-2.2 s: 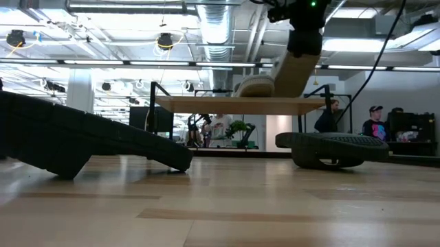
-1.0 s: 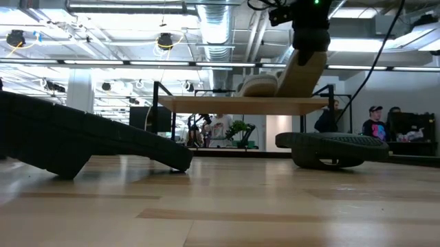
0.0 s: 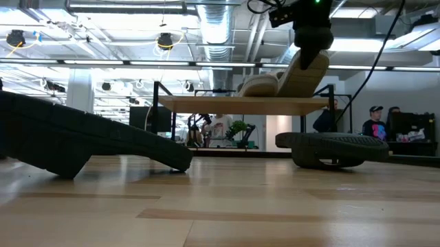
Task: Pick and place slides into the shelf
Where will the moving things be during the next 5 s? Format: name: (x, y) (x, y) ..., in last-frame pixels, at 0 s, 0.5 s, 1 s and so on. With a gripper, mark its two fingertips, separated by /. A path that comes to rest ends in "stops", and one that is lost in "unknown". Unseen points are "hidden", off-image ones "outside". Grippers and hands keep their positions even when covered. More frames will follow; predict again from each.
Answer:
beige slide: (302, 74) (302, 77) (301, 80) (301, 84) (300, 90) stops
robot's left gripper: outside outside outside outside outside outside outside outside (107, 26)/(105, 6) (118, 22)/outside (24, 38)/(17, 6)
robot's right gripper: (304, 69)/(303, 64) (302, 73)/(301, 67) (304, 77)/(302, 70) (297, 80)/(295, 75) (296, 81)/(294, 76) (290, 40)/(291, 37) outside outside outside stops

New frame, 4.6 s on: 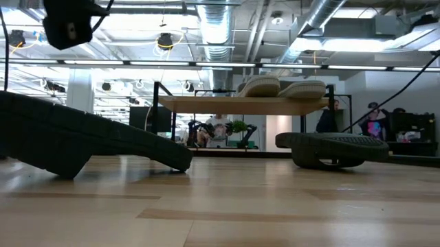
black slide: (79, 135) (79, 135) (79, 135) (79, 135) (79, 135) (79, 135) (79, 135) (79, 135) (75, 137) (69, 141) (77, 130)
robot's left gripper: (108, 14)/outside outside outside outside outside (4, 108)/(1, 85) outside outside outside outside outside

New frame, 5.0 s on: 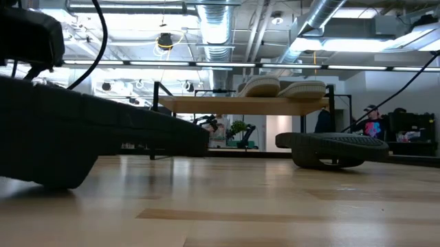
black slide: (77, 130) (82, 135) (82, 131) (82, 132) (82, 132) (82, 132) (82, 132) (82, 132) (82, 132) (82, 132) (85, 135)
robot's right gripper: outside outside (349, 7)/(345, 11) (351, 9)/(347, 13) (350, 7)/(347, 13) (349, 7)/(348, 14) (350, 9)/(350, 17) (363, 16)/(361, 23) (368, 17)/(364, 24) stops

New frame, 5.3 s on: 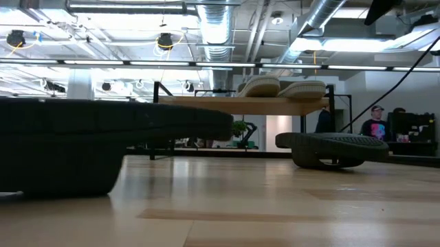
black slide: (89, 139) (94, 140) (95, 141) (93, 142) (94, 142) (95, 141) (114, 141) (145, 142) (163, 143) stops
robot's left gripper: outside outside outside outside outside outside outside (64, 76)/(45, 97) (61, 75)/(42, 96) (45, 70)/(20, 92) (33, 69)/outside
robot's right gripper: (371, 15)/(367, 24) (371, 15)/(367, 24) (371, 15)/(367, 24) (374, 14)/(369, 24) (390, 6)/(382, 18) (400, 0)/(391, 14) stops

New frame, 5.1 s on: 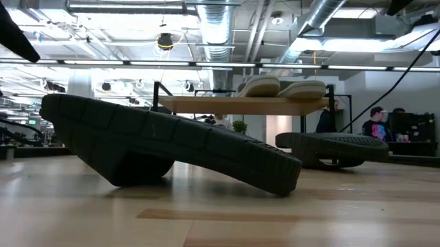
black slide: (162, 143) (162, 143) (166, 141) (163, 121) (157, 55) hidden hidden hidden hidden hidden hidden
robot's left gripper: (38, 63)/(7, 91) (49, 90)/(19, 121) (84, 93)/(62, 122) (84, 125)/(81, 129) (81, 32)/(78, 34) outside outside outside outside outside outside
robot's right gripper: outside/(392, 14) outside/(397, 8) outside/(395, 8) outside/(395, 8) outside outside outside outside outside outside outside

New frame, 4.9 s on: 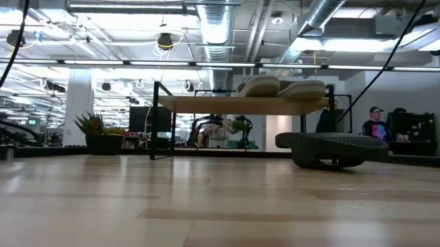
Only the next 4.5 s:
black slide: hidden hidden hidden hidden hidden (225, 28) (217, 60) (215, 72) (216, 80) (217, 88)
robot's right gripper: outside outside outside outside outside/(237, 3) (221, 20)/(222, 25) (214, 48)/(215, 52) (212, 60)/(213, 64) (210, 71)/(210, 74) (212, 77)/(213, 80)

